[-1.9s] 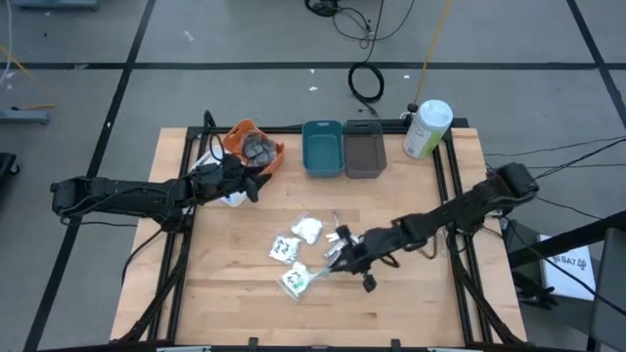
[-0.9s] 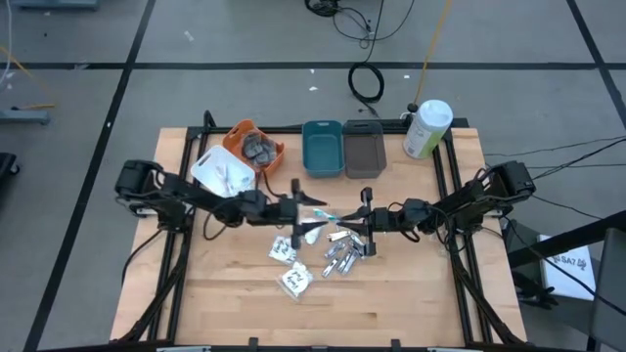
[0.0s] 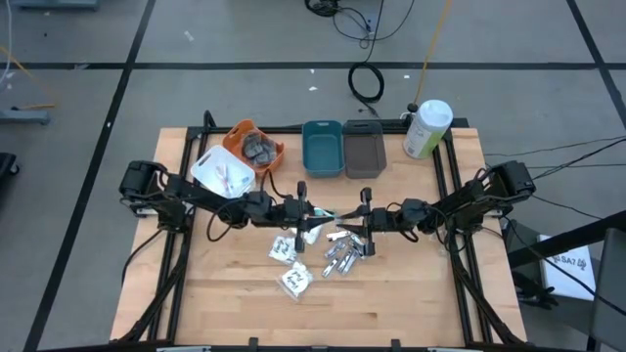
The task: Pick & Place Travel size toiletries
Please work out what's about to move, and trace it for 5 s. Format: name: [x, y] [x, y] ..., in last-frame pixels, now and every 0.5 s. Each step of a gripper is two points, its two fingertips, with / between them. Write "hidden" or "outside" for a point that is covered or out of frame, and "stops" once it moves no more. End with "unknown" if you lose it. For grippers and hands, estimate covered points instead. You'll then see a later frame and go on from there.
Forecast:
teal and white toothbrush: [328, 215] [297, 194] hidden hidden hidden hidden hidden hidden hidden [232, 181] [232, 181]
robot's left gripper: [334, 215]/[334, 217] [310, 193]/[311, 194] [250, 169]/[250, 170] [232, 168]/[233, 169] [231, 168]/[237, 170] [231, 166]/[242, 170] [236, 166]/[245, 172] [253, 176]/[259, 188] [273, 197]/[277, 212] [292, 208]/[293, 225] [304, 214]/[306, 231]
robot's right gripper: [336, 225]/[336, 219] [340, 223]/[342, 206] [344, 218]/[346, 202] [345, 218]/[346, 203] [345, 218]/[346, 203] [345, 216]/[346, 202] [344, 216]/[346, 202] [344, 216]/[346, 202] [339, 219]/[341, 205] [341, 217]/[343, 203] [357, 214]/[358, 200]

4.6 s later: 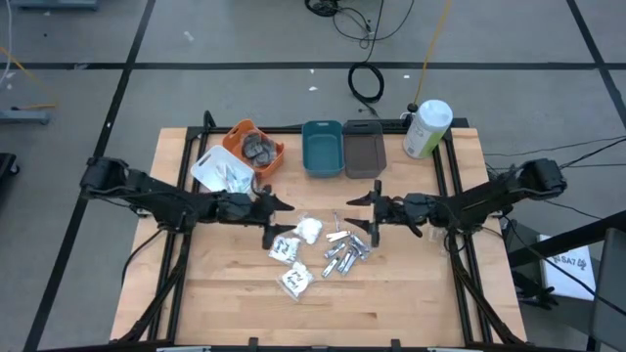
plain bag of cotton balls: [307, 229] [308, 229] [308, 229] [310, 225] [315, 216] [319, 185] [319, 148] [325, 143] [323, 147] [321, 156] [321, 156]
robot's left gripper: [296, 209]/[297, 226] [306, 213]/[308, 230] [306, 213]/[308, 229] [307, 221]/[307, 223] [312, 214]/[312, 214] [319, 183]/[319, 183] [314, 141]/[314, 141] [320, 140]/[320, 140] [318, 139]/[321, 141] [318, 146]/[325, 155] [297, 213]/[298, 226]
robot's right gripper: [344, 217]/[345, 203] [357, 214]/[358, 200] [358, 215]/[359, 200] [359, 214]/[360, 199] [368, 216]/[368, 201] stops

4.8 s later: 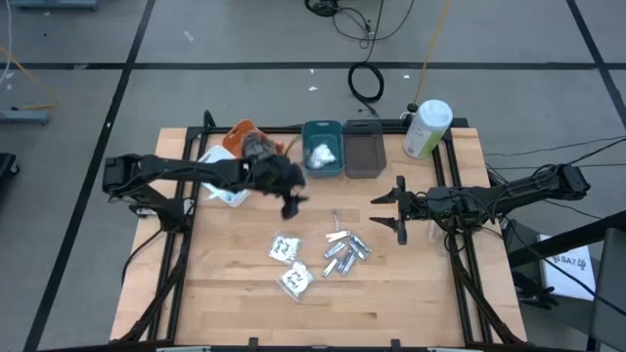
small labeled white bag: [285, 248] [285, 249] [285, 250] [286, 249] [288, 244] [299, 245] [317, 251] [316, 223] [322, 168] [324, 152] [324, 151]
robot's left gripper: [307, 184]/[310, 197] [291, 233]/[292, 246] [282, 235]/[285, 248] [283, 239]/[284, 244] [284, 237]/[284, 237] [296, 235]/[296, 235] [316, 243]/[316, 243] [312, 222]/[312, 222] [316, 158]/[316, 158] [318, 152]/[318, 153] [318, 150]/[318, 151]

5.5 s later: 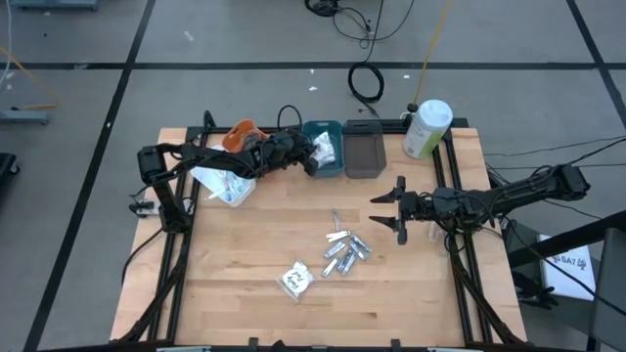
labeled white zip bag: [295, 280] [295, 280] [295, 280] [295, 280] [296, 280] [297, 280] [299, 279] [299, 272] [313, 239] [320, 196] [319, 161]
robot's left gripper: [315, 145]/[316, 146] [315, 145]/[316, 146] [310, 141]/[320, 149] [322, 178]/[326, 191] [304, 242]/[303, 259] [297, 264]/[297, 280] [296, 264]/[297, 278] [298, 268]/[298, 269] [308, 245]/[308, 245] [317, 197]/[318, 198] [312, 161]/[313, 161]

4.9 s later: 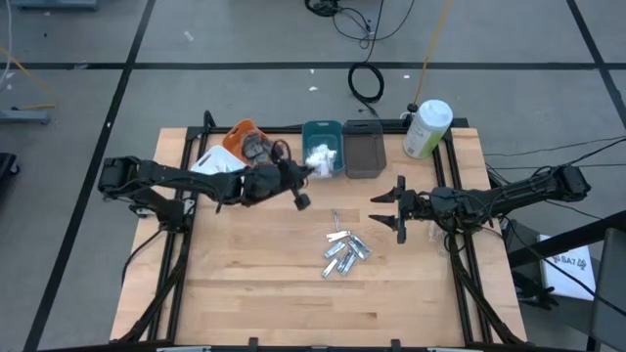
labeled white zip bag: [319, 164] [320, 147] [321, 129] [317, 118] [322, 134] [321, 140] stops
robot's left gripper: [314, 168]/[314, 169] [310, 141]/[310, 141] [316, 128]/[316, 129] [315, 118]/[315, 118] [321, 133]/[321, 134] [319, 132]/[323, 138] [323, 140]/[329, 153] [306, 184]/[308, 201] [295, 185]/[297, 201] stops
robot's right gripper: [369, 215]/[370, 201] [369, 215]/[370, 201] [369, 211]/[370, 197] [369, 204]/[372, 191] [369, 194]/[374, 182] [369, 195]/[373, 182] [363, 214]/[365, 201] [361, 246]/[360, 232] [357, 249]/[360, 237] [361, 240]/[366, 229] [365, 237]/[368, 229]

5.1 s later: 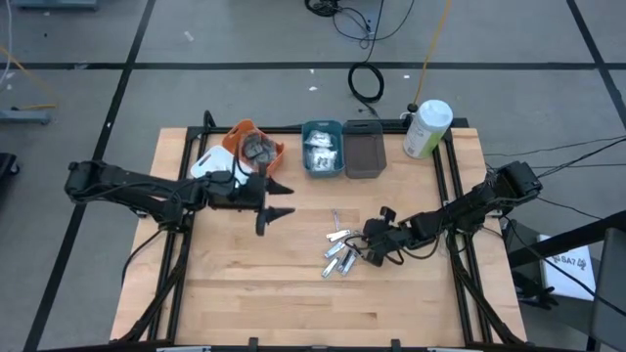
silver nail clipper: [360, 243] [355, 247] [361, 245] [366, 235] [370, 224] [372, 205] [367, 162] [363, 144] [364, 147] [359, 161] [359, 162]
robot's left gripper: [295, 191]/[296, 208] [286, 199]/[286, 216] [264, 204]/[263, 220] [264, 205]/[263, 221] [256, 200]/[254, 216] stops
robot's right gripper: [366, 238]/[368, 231] [362, 246]/[362, 244] [365, 245]/[365, 243] [375, 239]/[375, 237] [380, 232]/[380, 231] [375, 211]/[375, 209] [367, 165]/[368, 164] [364, 150]/[365, 149] [364, 152]/[365, 150] [362, 154]/[367, 149] [356, 156]/[360, 149]

